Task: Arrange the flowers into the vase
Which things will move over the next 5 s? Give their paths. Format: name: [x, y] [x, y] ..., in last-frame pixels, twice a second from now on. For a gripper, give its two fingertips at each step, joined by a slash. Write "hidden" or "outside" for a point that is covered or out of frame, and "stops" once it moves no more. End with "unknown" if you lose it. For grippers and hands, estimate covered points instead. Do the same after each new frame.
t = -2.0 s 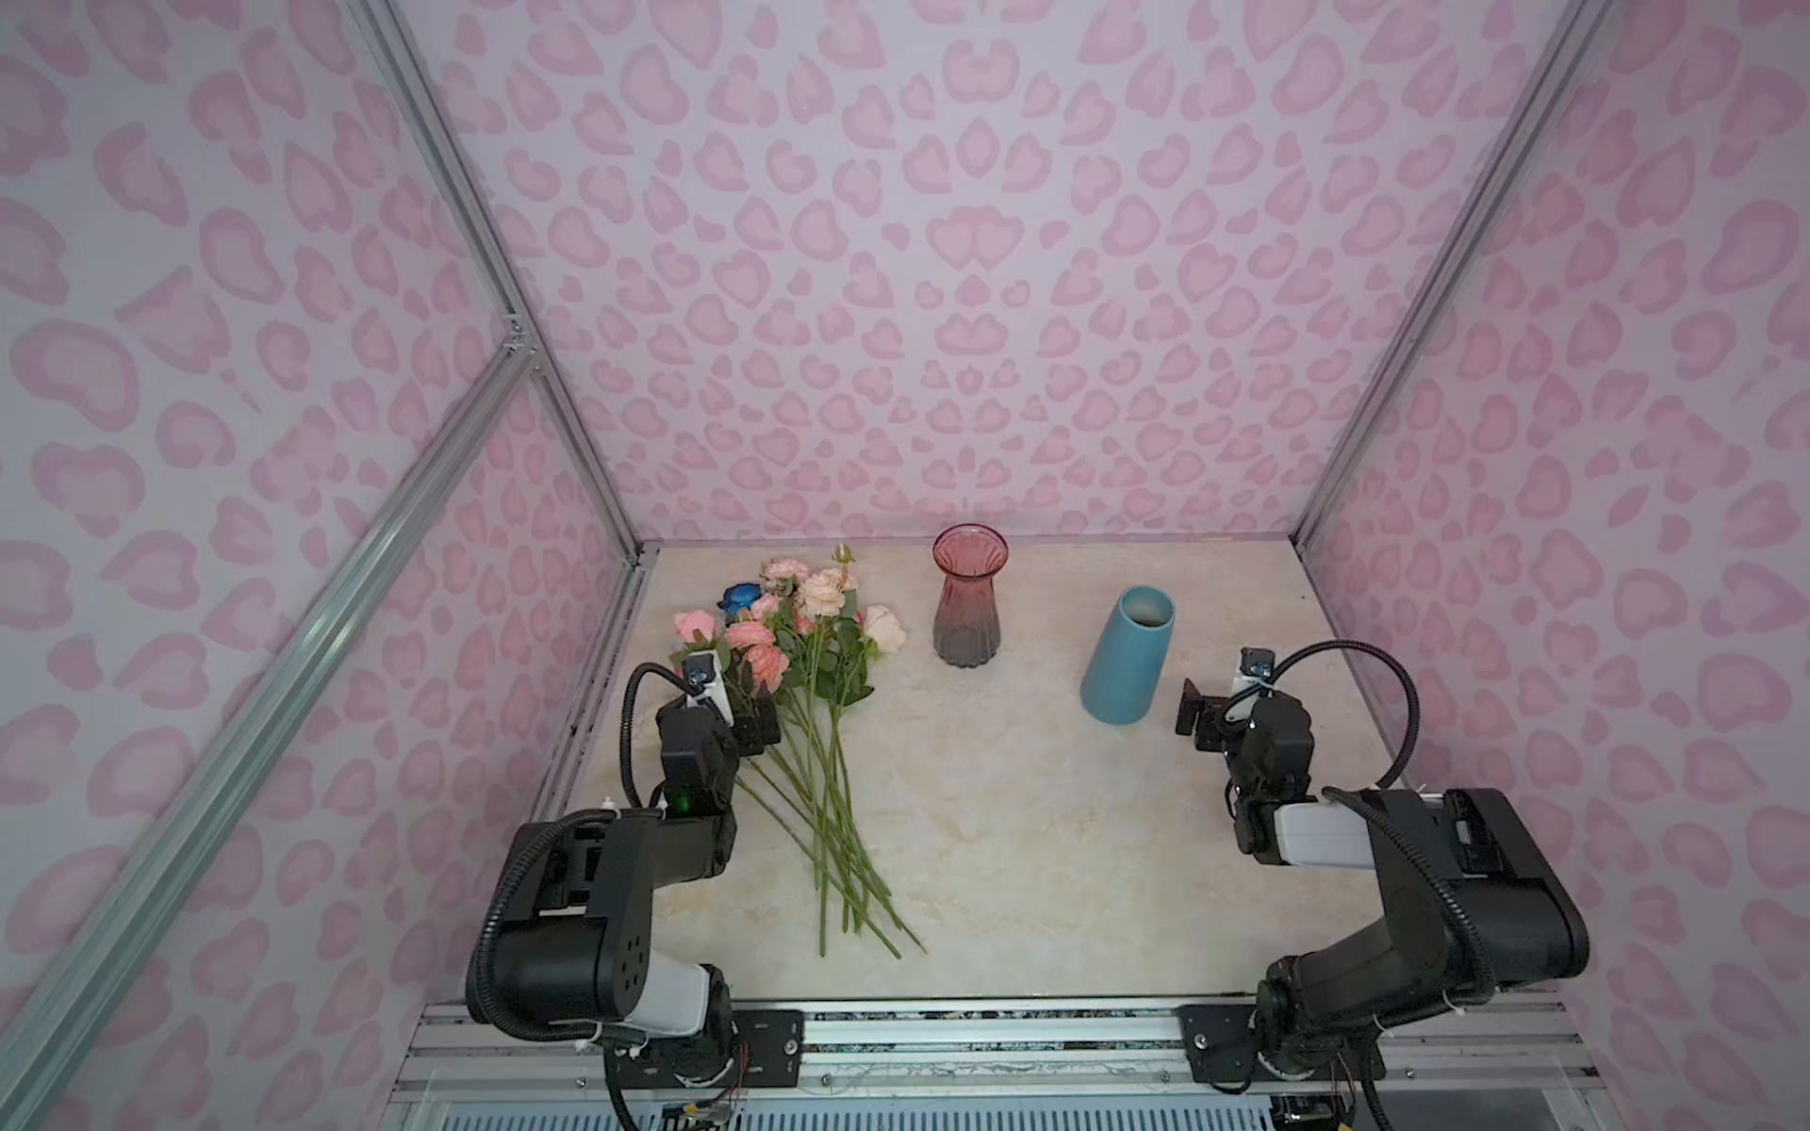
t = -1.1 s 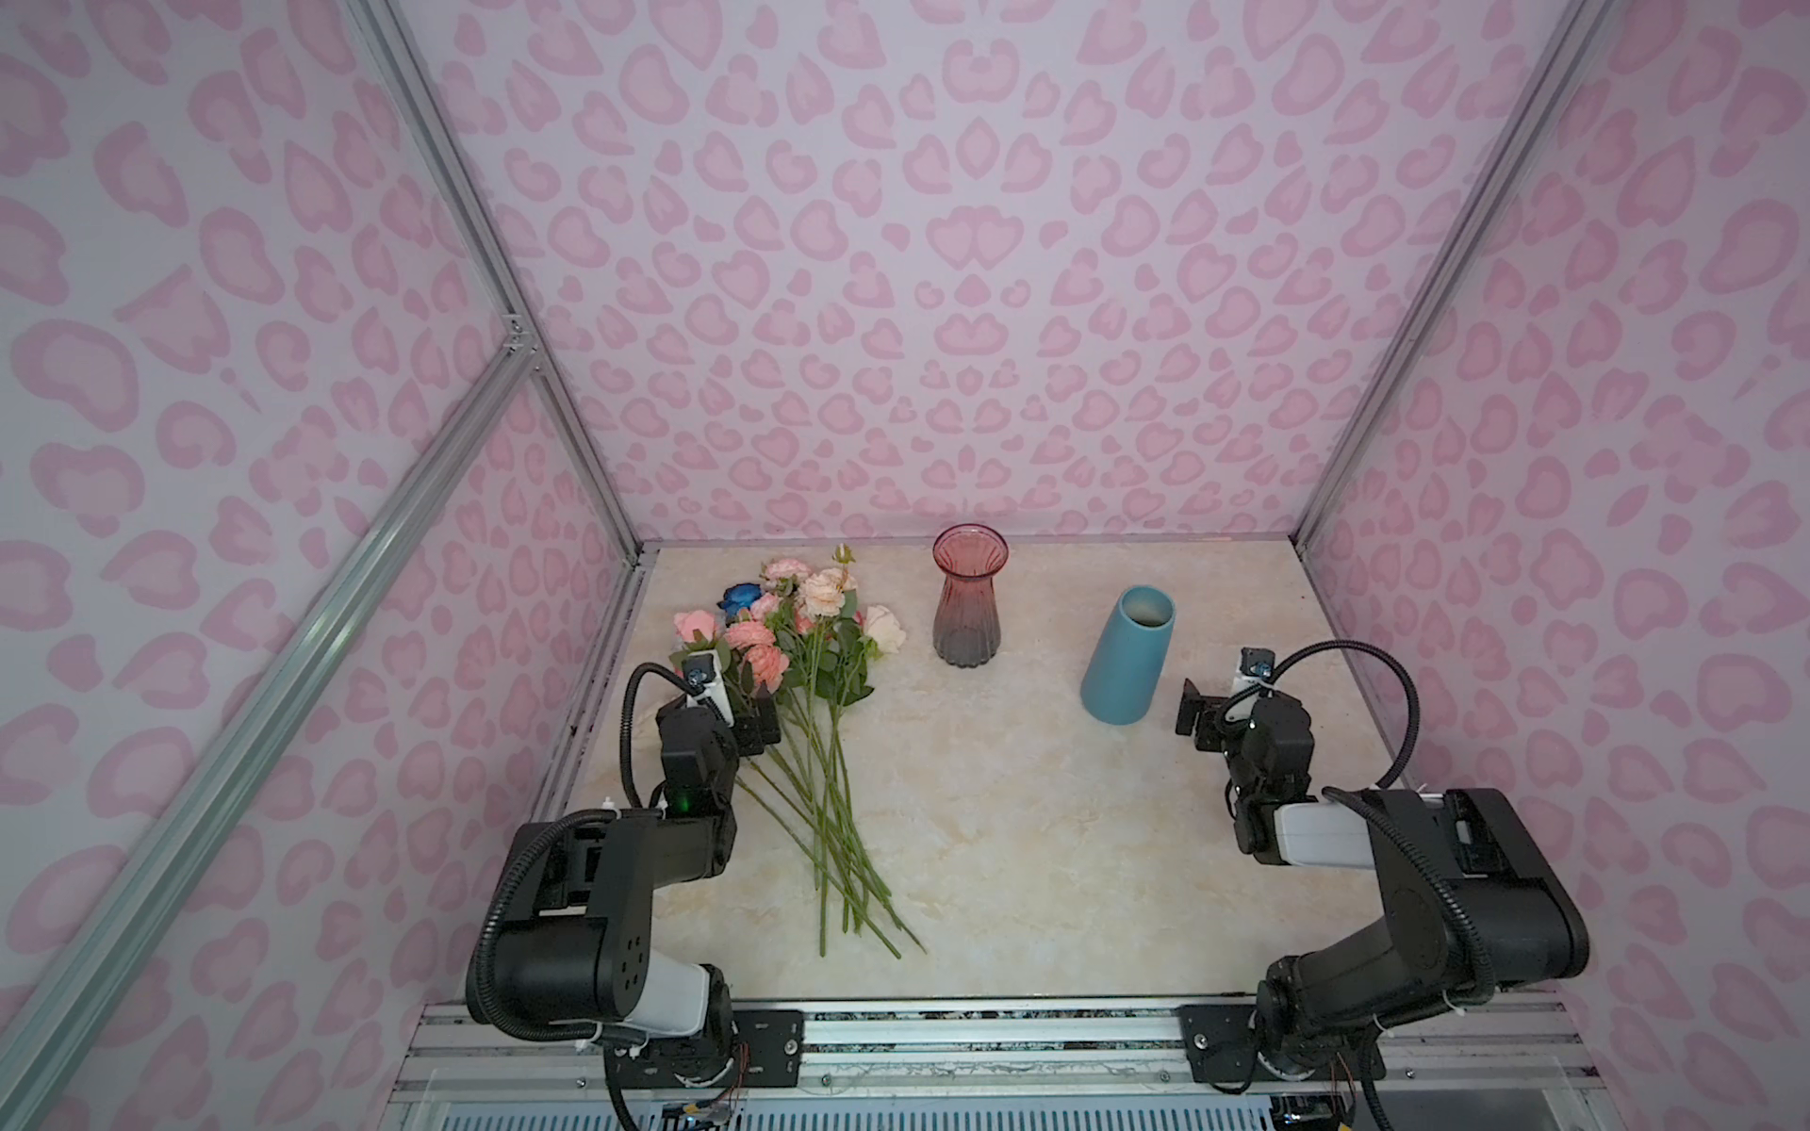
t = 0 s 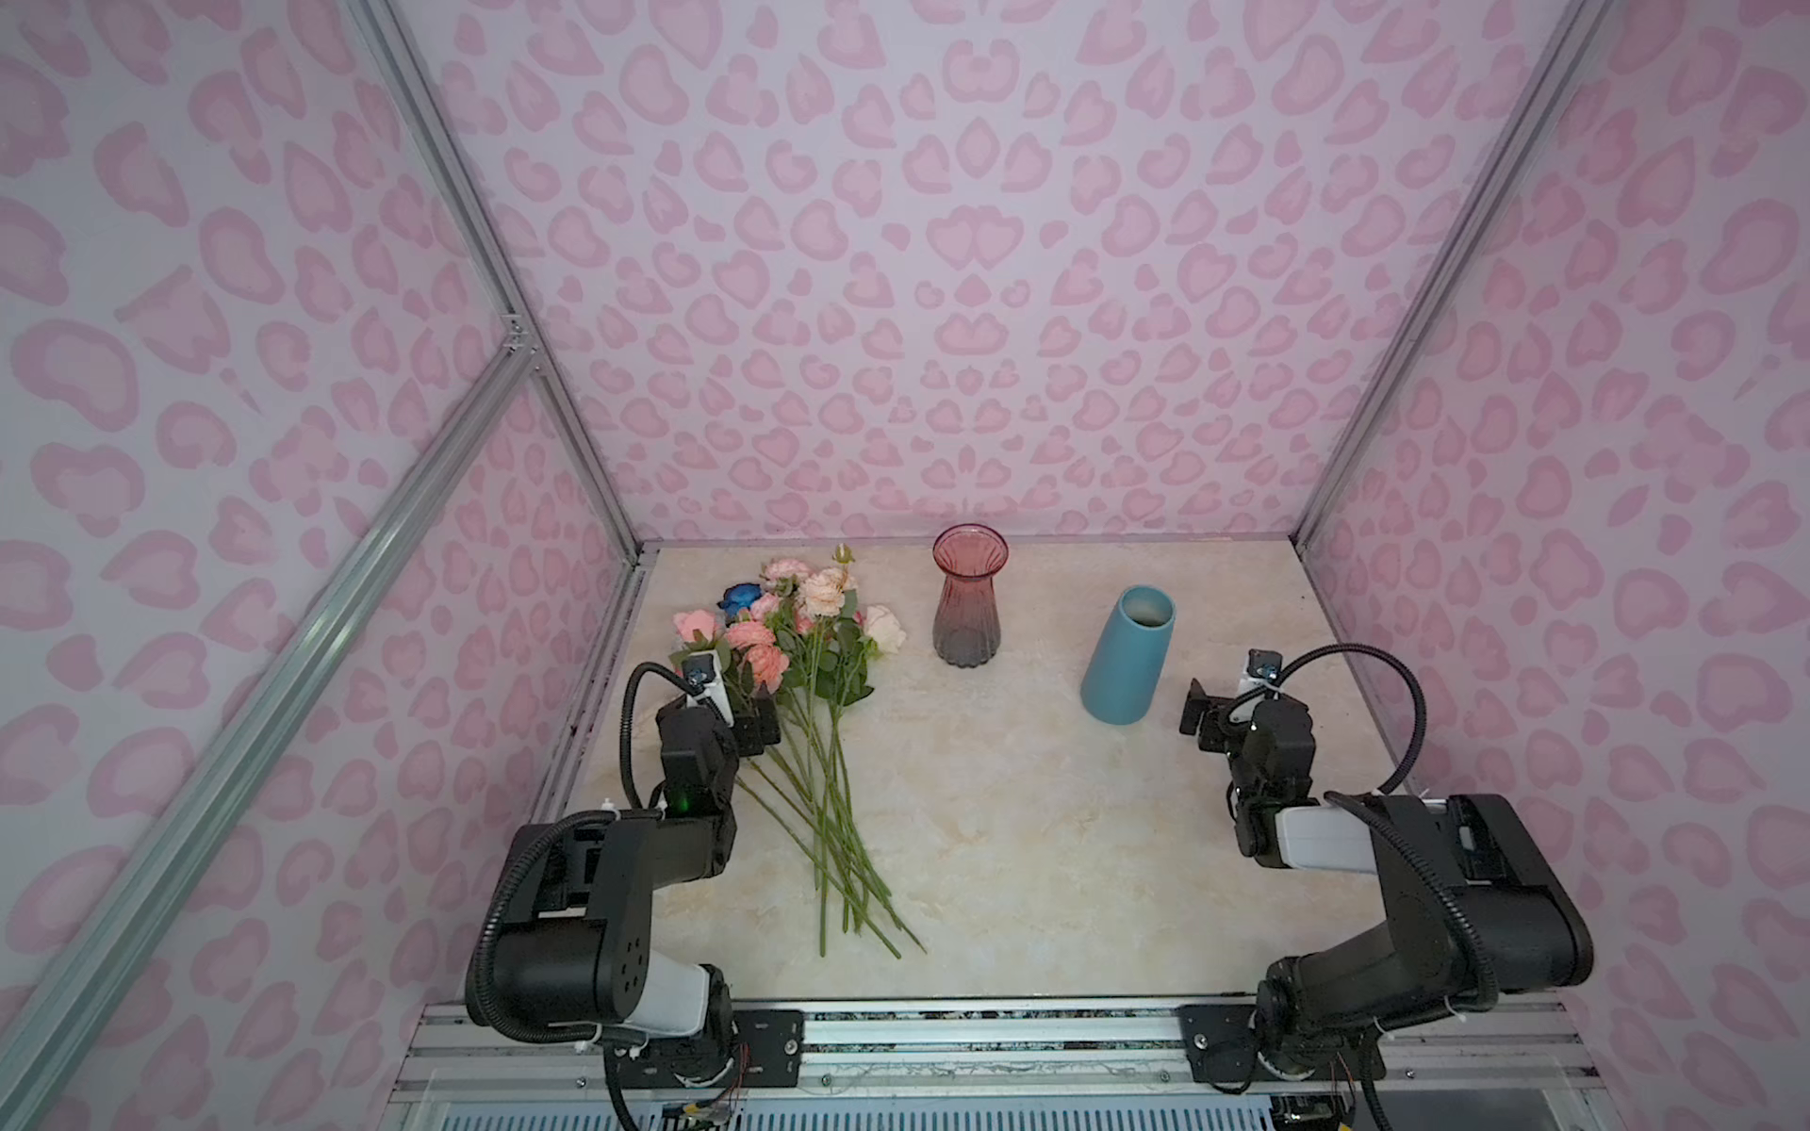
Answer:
robot's left gripper: [695, 694]/[763, 686] [660, 620]/[739, 613] [627, 624]/[694, 582] [768, 549]/[810, 527] [867, 553]/[907, 540] [777, 653]/[825, 640] [740, 721]/[793, 706] [749, 738]/[799, 722] [757, 735]/[806, 719] [758, 734]/[808, 718] [772, 737]/[818, 722]
robot's right gripper: [1197, 683]/[1270, 691] [1271, 627]/[1350, 660] [1299, 597]/[1348, 624] [1247, 601]/[1291, 620] [1186, 577]/[1232, 586] [1041, 539]/[1079, 539] [999, 540]/[1030, 542] [996, 551]/[1023, 556] [990, 549]/[1014, 554] [992, 539]/[1017, 545] [1093, 497]/[1123, 501]

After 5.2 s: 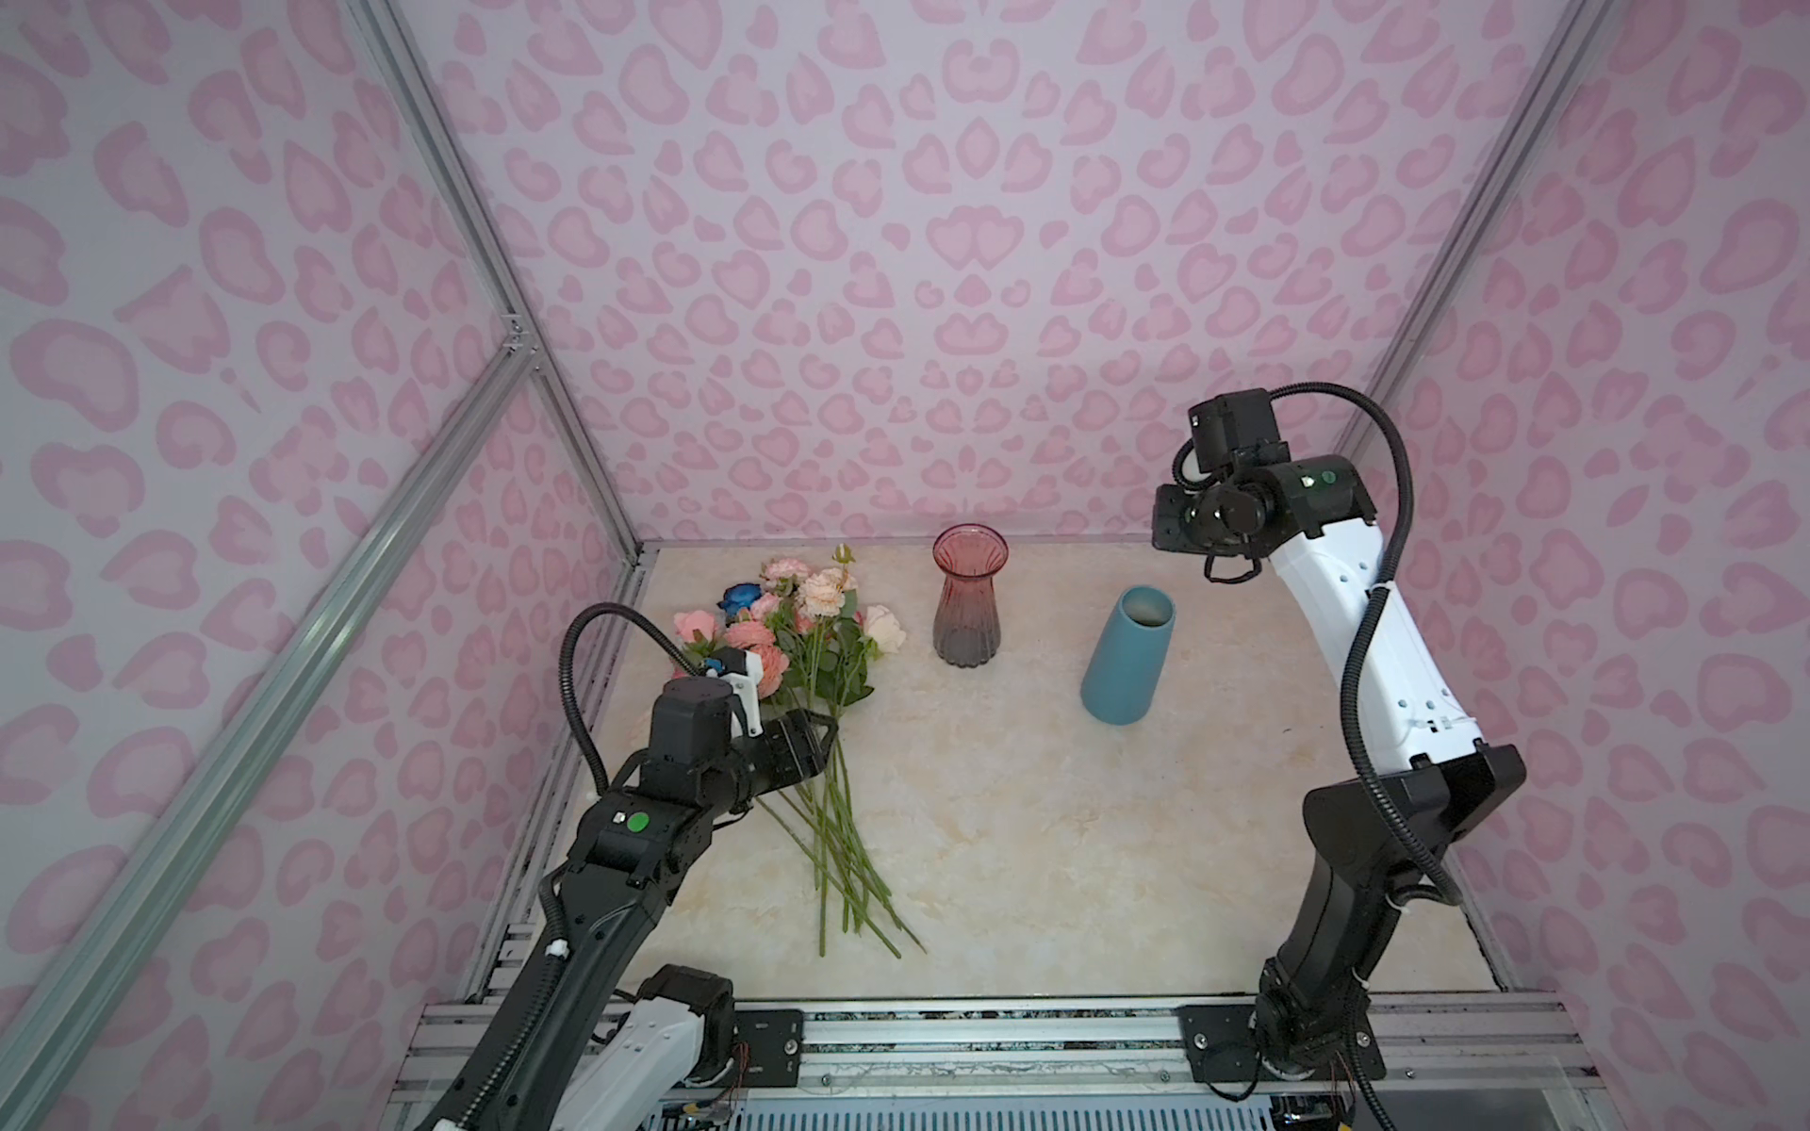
teal ceramic vase: [1128, 656] [1128, 656] [1128, 656] [1129, 656] [1130, 656] [1131, 656] [1096, 661] [1038, 699] [997, 729] stops
robot's left gripper: [792, 738]/[834, 724] [827, 728]/[868, 716] [824, 729]/[866, 717] [825, 729]/[867, 717] [826, 734]/[867, 722] [826, 735]/[868, 723] [824, 734]/[867, 723] [815, 731]/[859, 720] [809, 738]/[854, 728] [811, 736]/[857, 725] [803, 720]/[845, 707]
robot's right gripper: [1155, 527]/[1187, 529] [1167, 588]/[1193, 587] [1164, 589]/[1186, 590] [1163, 582]/[1193, 583] [1161, 610]/[1183, 611] [1166, 613]/[1174, 613] [1146, 620]/[1152, 620] [1046, 659]/[1051, 656] [1025, 678]/[1029, 676] [1016, 681]/[1040, 666] [1030, 640]/[1058, 625]

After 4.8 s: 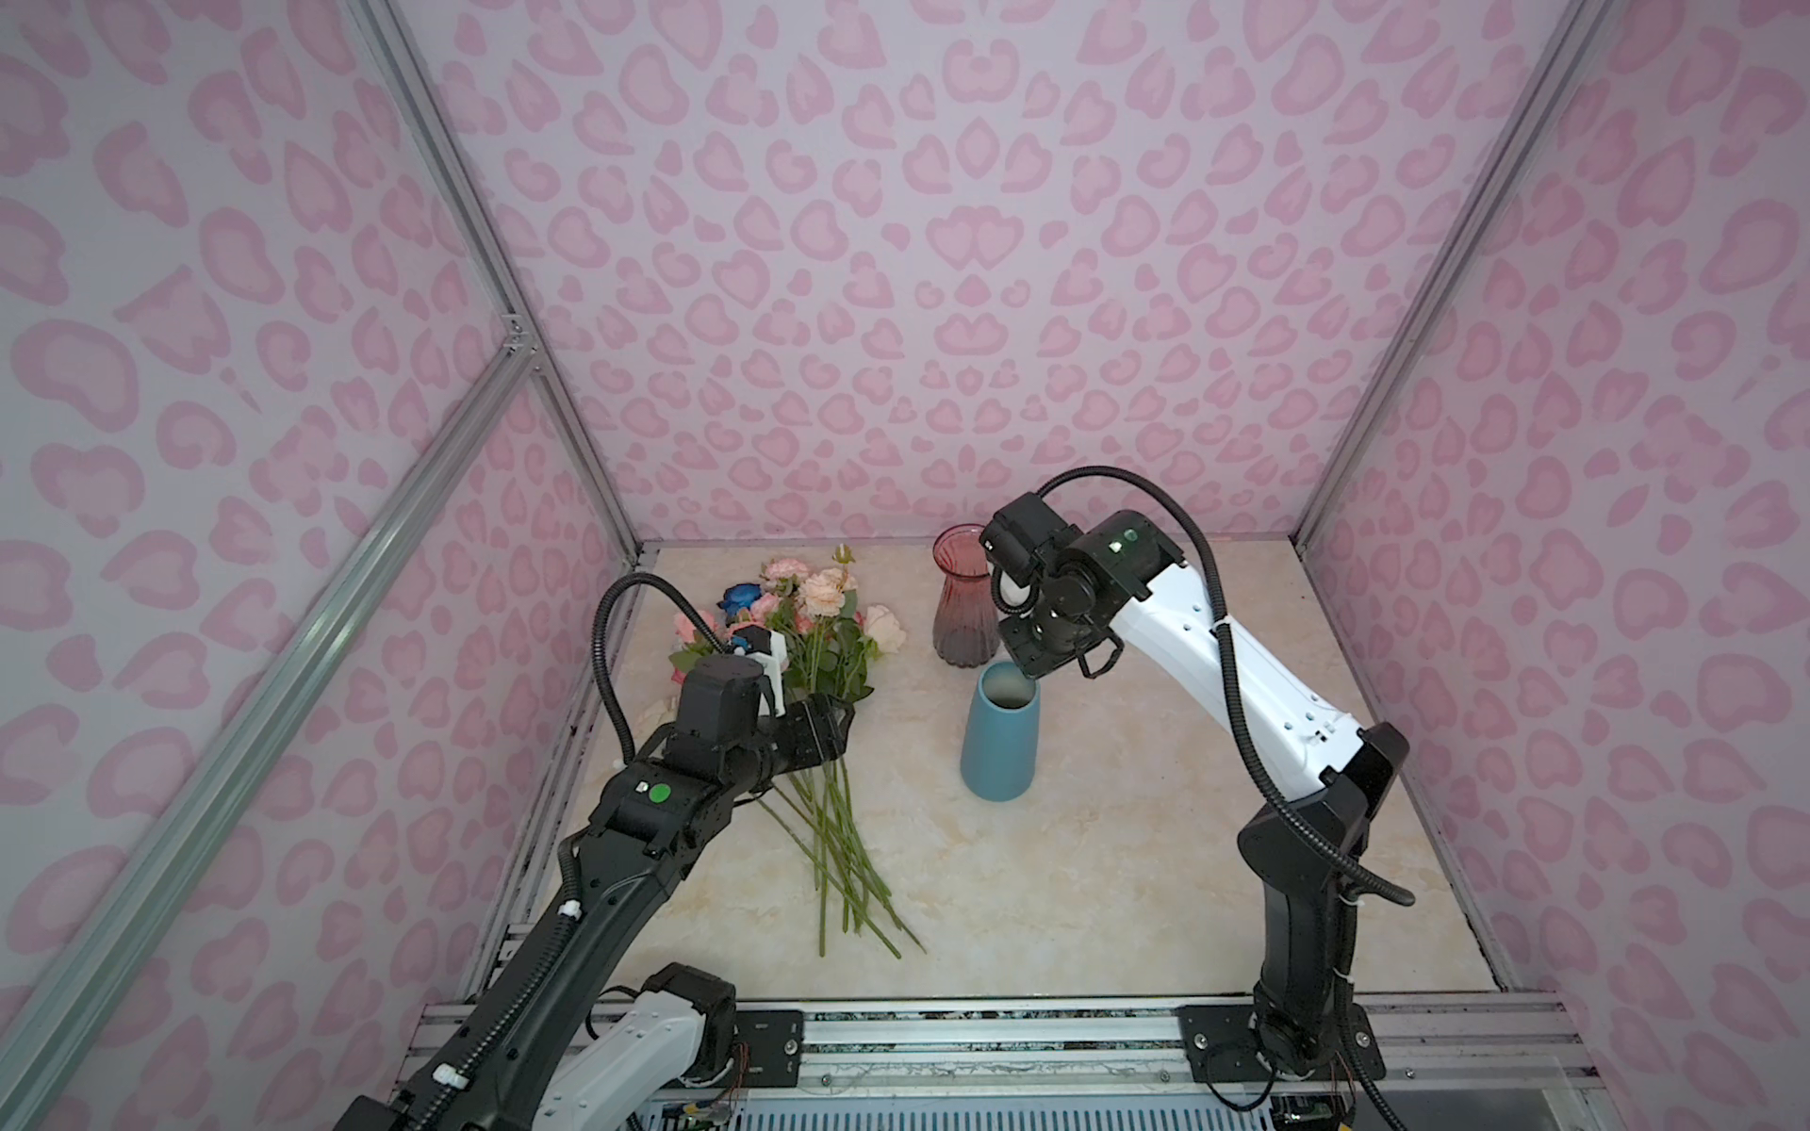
cream rose with blush centre: [849, 741] [849, 741] [849, 741] [846, 726] [830, 666] [798, 563] [817, 411] [933, 417] [985, 502] [1007, 539] [1017, 565]
robot's left gripper: [805, 720]/[851, 708] [800, 710]/[840, 699] [830, 710]/[860, 710] [841, 708]/[845, 708] [838, 665]/[841, 665] [792, 578]/[796, 577] [820, 397]/[824, 397] [930, 418]/[933, 419] [993, 537]/[997, 538] [987, 586]/[1013, 595] [910, 609]/[950, 619]
robot's right gripper: [1026, 660]/[1053, 644] [1071, 619]/[1113, 608] [1139, 659]/[1173, 665] [1128, 661]/[1155, 665] [1129, 661]/[1156, 666] [1129, 658]/[1153, 663] [1127, 650]/[1150, 655] [1130, 655]/[1154, 659] [1121, 681]/[1148, 686] [1119, 675]/[1147, 681] [1116, 666]/[1143, 670]

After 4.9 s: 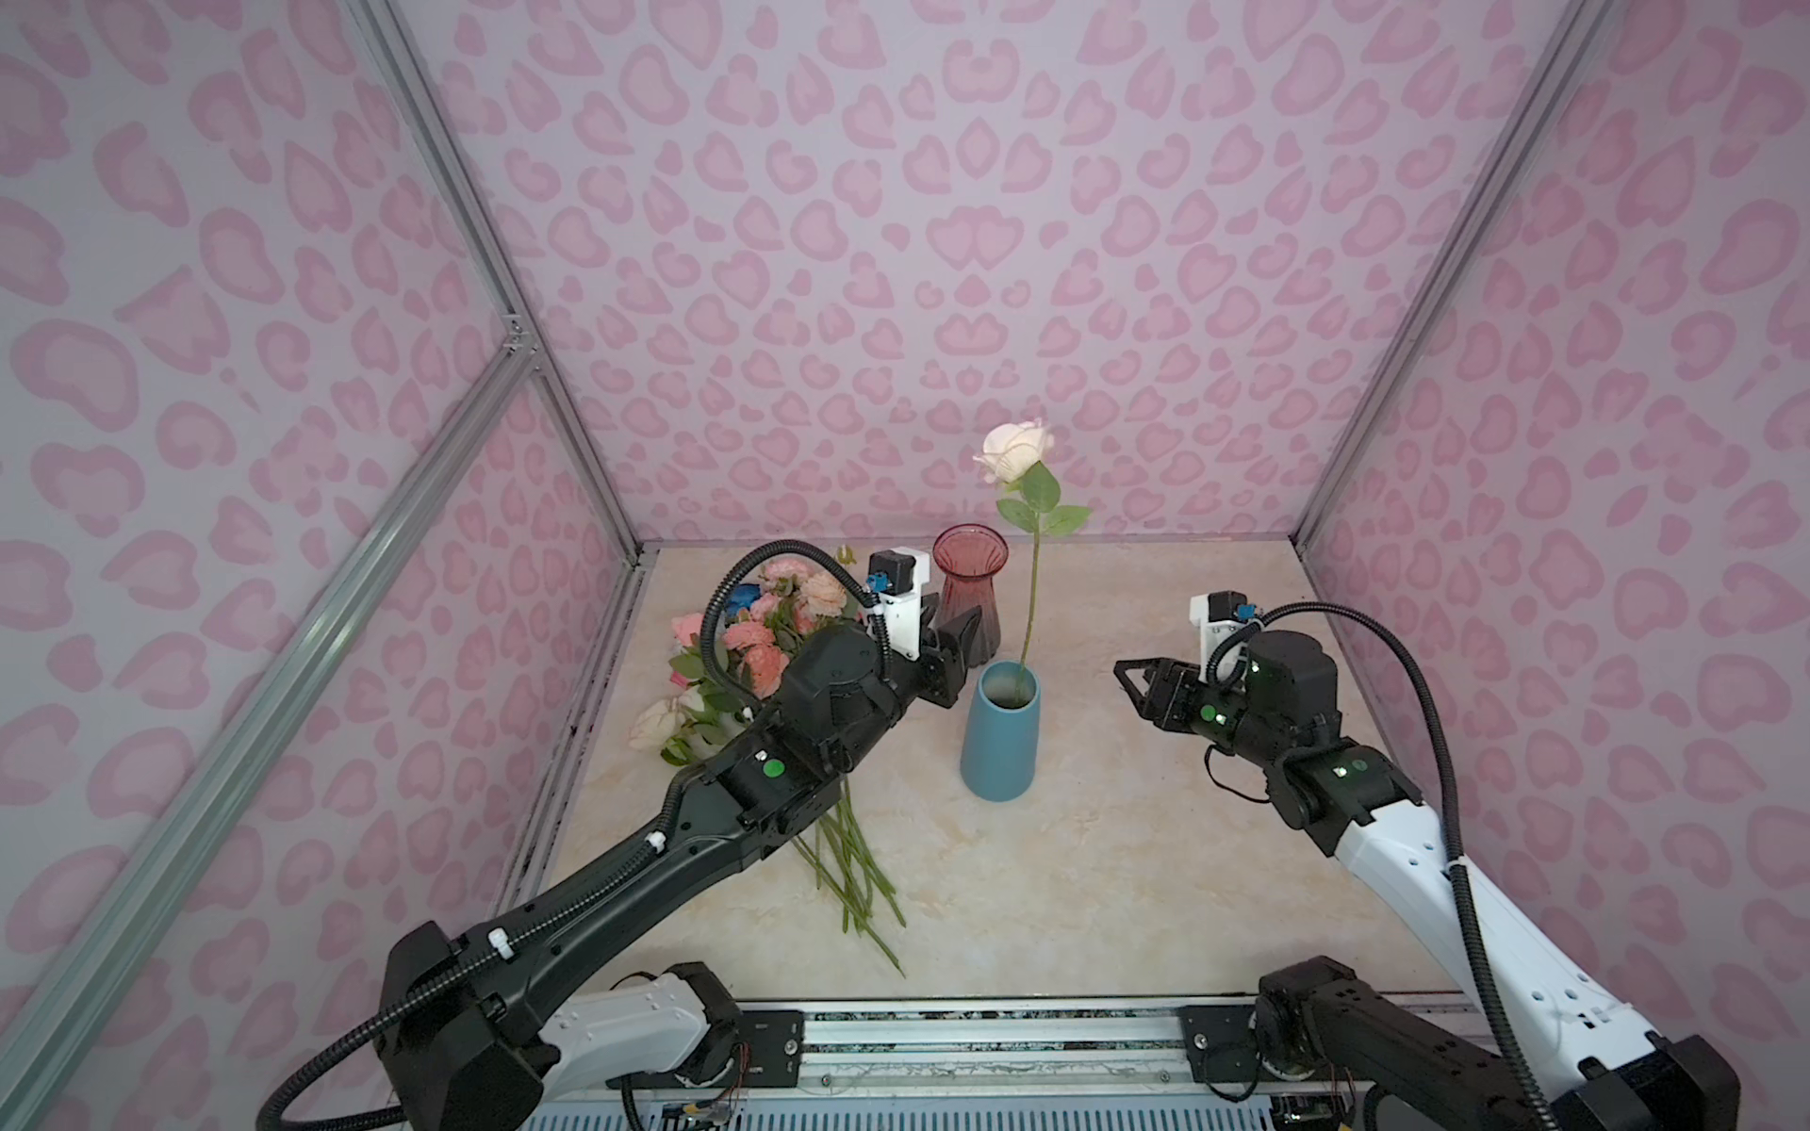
peach multi-bloom flower stem: [834, 696] [834, 696] [834, 696] [834, 691] [830, 658] [815, 582] [792, 469] [846, 407] [970, 458] [975, 522] [978, 560]
robot's left gripper: [940, 597]/[979, 609] [785, 666]/[824, 658] [791, 682]/[822, 680] [815, 683]/[821, 683] [819, 658]/[821, 658] [817, 602]/[820, 602] [816, 560]/[819, 561] [884, 455]/[887, 456] [972, 505]/[976, 506] [980, 574]/[988, 576] [976, 595]/[992, 600]
robot's right gripper: [1116, 666]/[1144, 672] [1120, 695]/[1142, 700] stops

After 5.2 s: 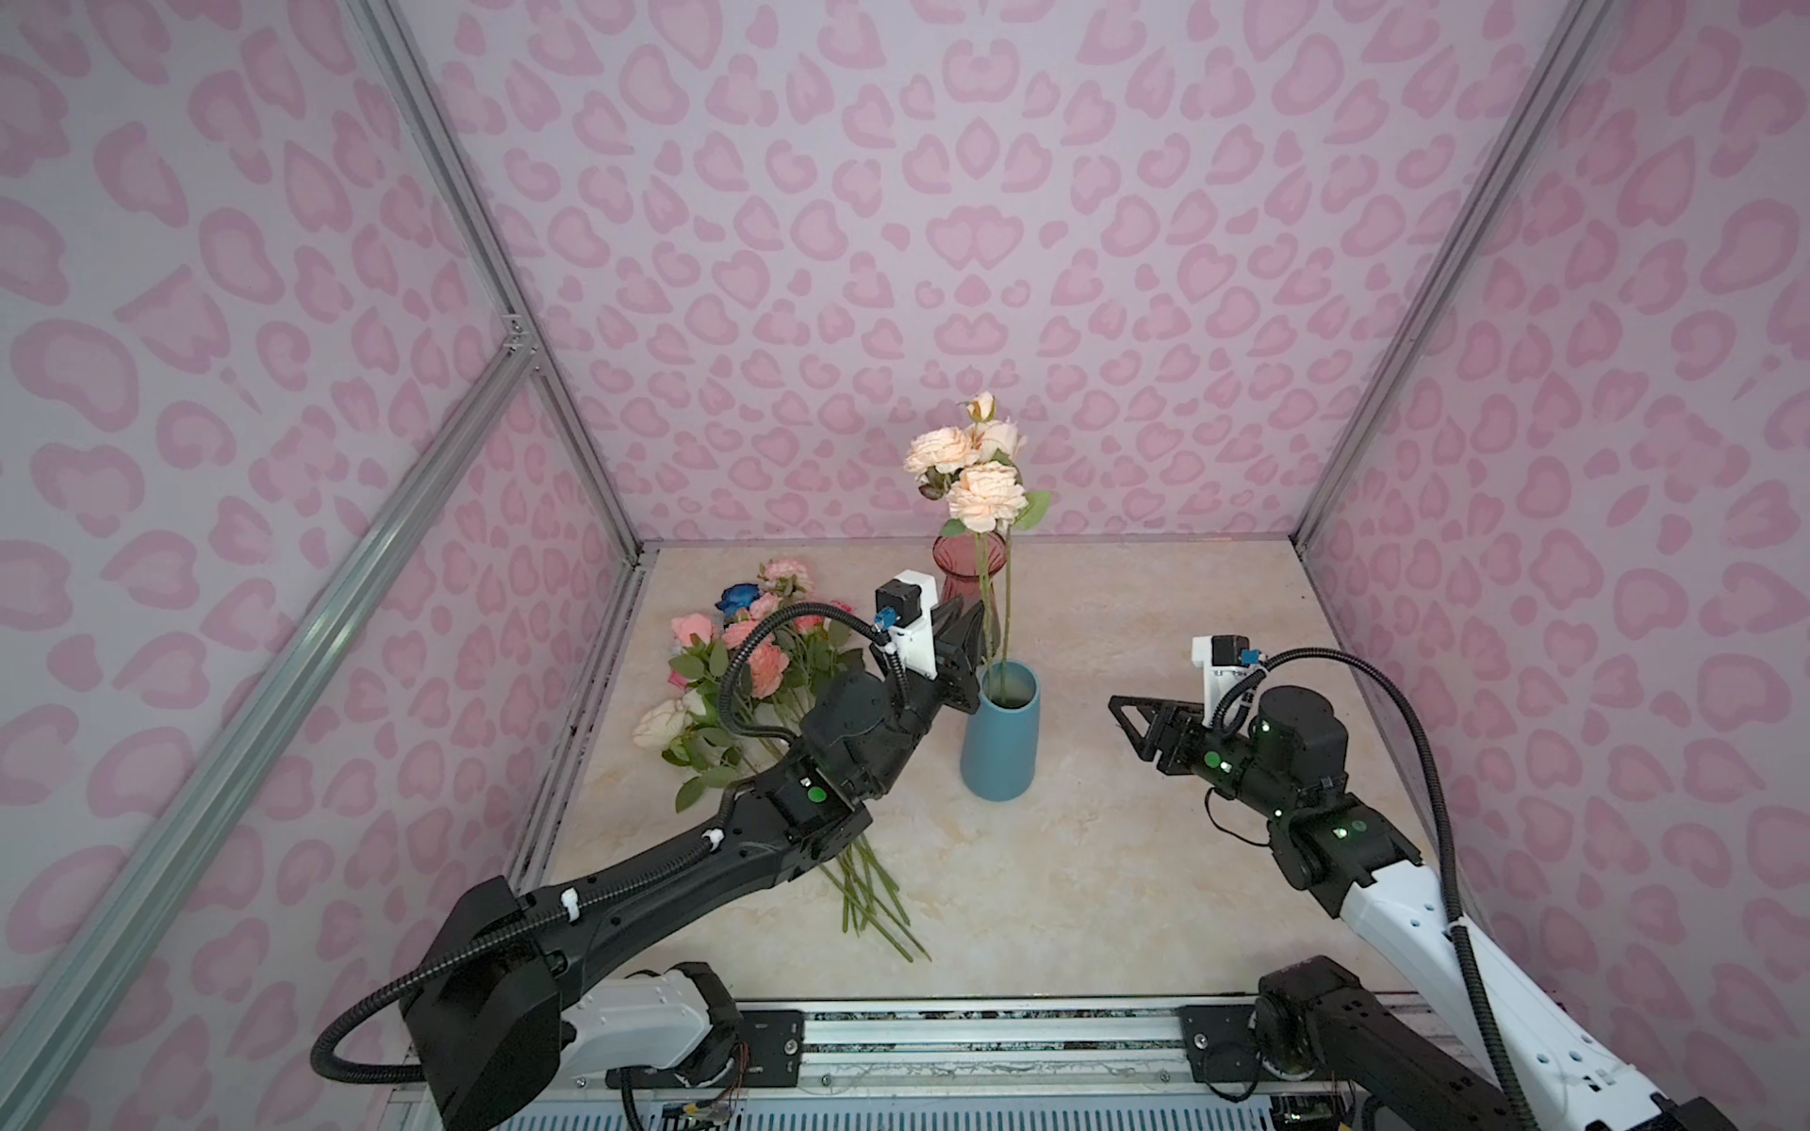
pink rose: [769, 744] [769, 744] [769, 744] [772, 744] [778, 741] [758, 687] [746, 588] [805, 490] [902, 411] [1051, 418] [1079, 487]
robot's left gripper: [967, 599]/[985, 605] [809, 663]/[843, 657] [755, 745]/[776, 731] [763, 738]/[777, 730] [767, 732]/[769, 731] [751, 660]/[753, 659] [749, 580]/[752, 579] [841, 555]/[844, 556] [927, 496]/[930, 498] [1060, 479]/[1063, 481] [1080, 509]/[1082, 511]
robot's right gripper: [1111, 701]/[1138, 703] [1089, 713]/[1115, 709] [1060, 728]/[1087, 722] [1066, 730]/[1094, 724] [1068, 728]/[1096, 723] [1072, 718]/[1099, 712] [1076, 706]/[1104, 699] [1091, 714]/[1121, 708] [1114, 705]/[1144, 701] [1126, 709]/[1157, 707] [1129, 716]/[1159, 714]

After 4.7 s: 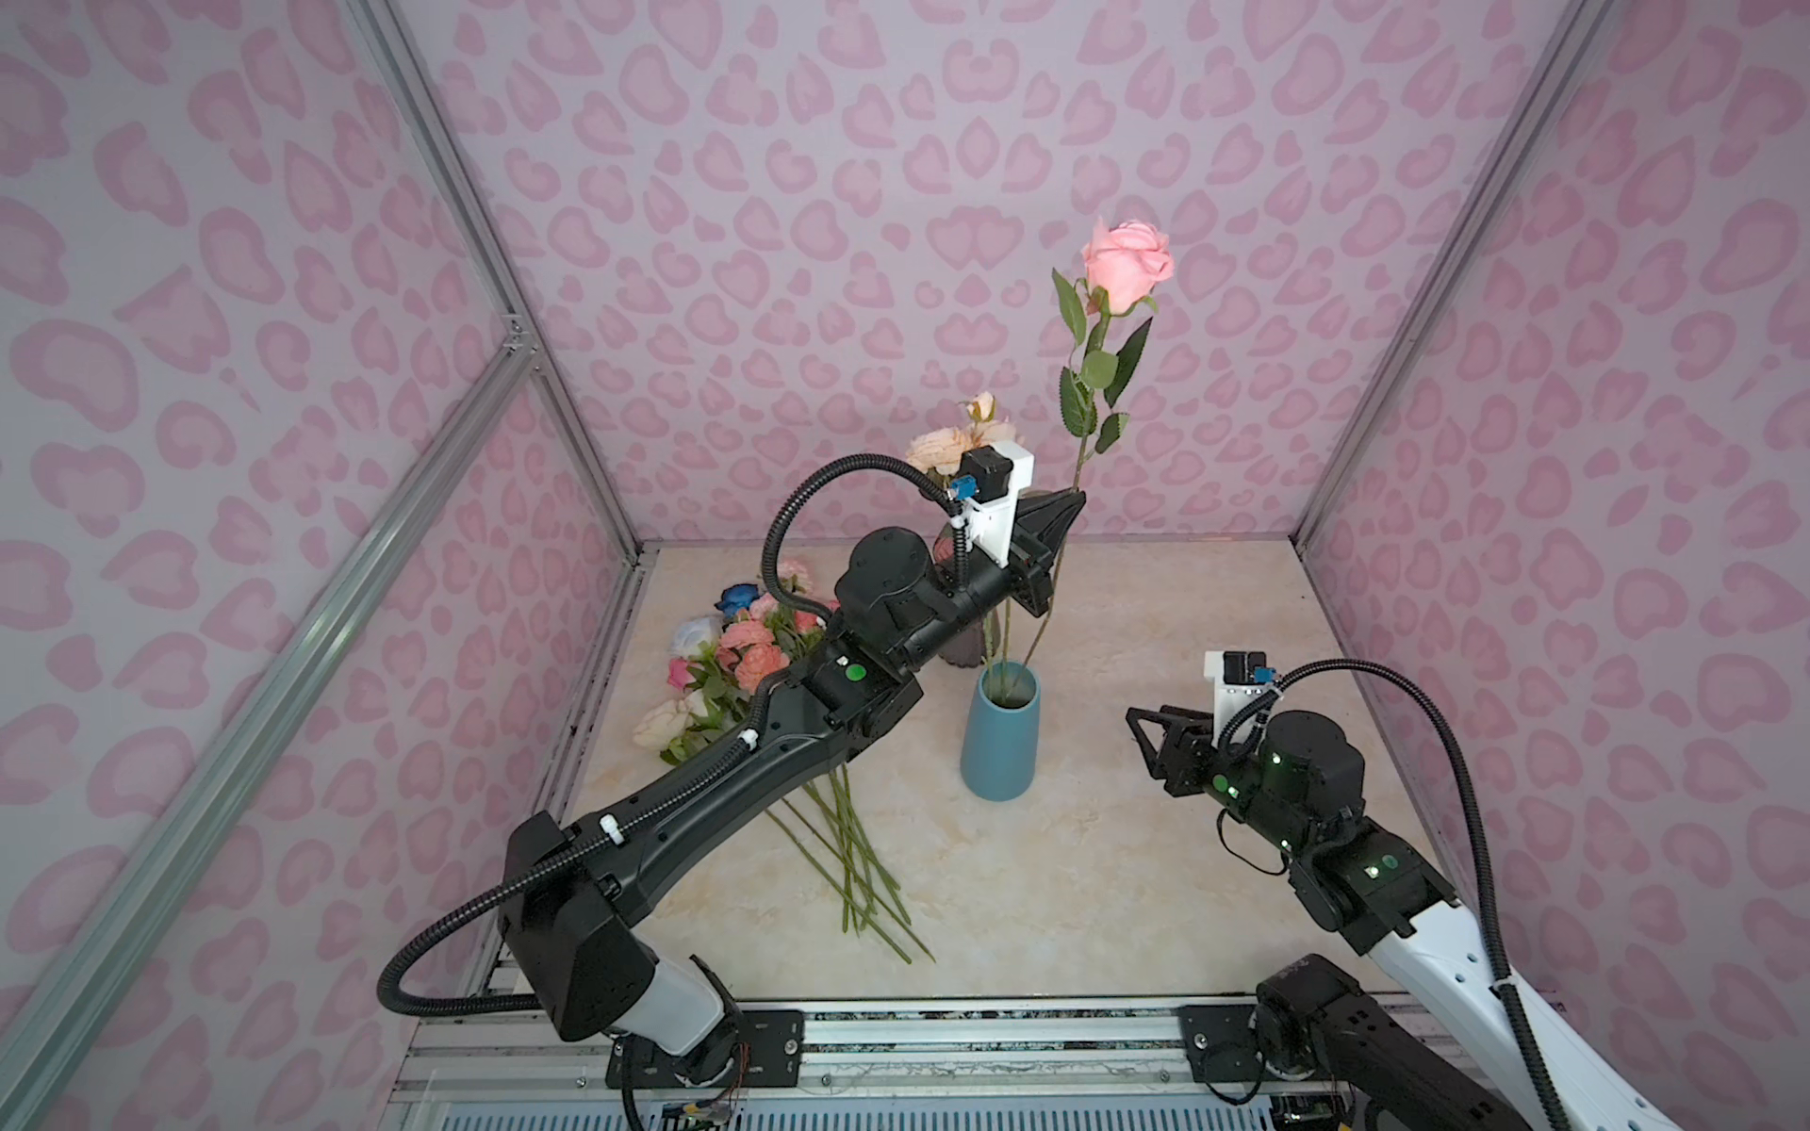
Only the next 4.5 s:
pink rose: [1083, 447] [1077, 514] [1054, 559] [1031, 586] stops
ivory white rose: [741, 789] [741, 789] [741, 789] [741, 789] [741, 789] [741, 789] [741, 789] [756, 789] [769, 793] [757, 730]
robot's left gripper: [1079, 493]/[1082, 495] [1072, 555]/[1075, 556] [1054, 587]/[1064, 594] [1030, 582]/[1062, 604] [984, 595]/[1031, 629] [798, 689]/[838, 683] [734, 776]/[760, 754] [756, 783]/[768, 772] [761, 759]/[764, 757] [751, 694]/[754, 692]
robot's right gripper: [1129, 712]/[1160, 711] [1128, 719]/[1158, 718] [1122, 715]/[1150, 715] [1116, 710]/[1144, 711] [1115, 701]/[1143, 702] [1078, 743]/[1105, 736] [1065, 747]/[1087, 740] stops

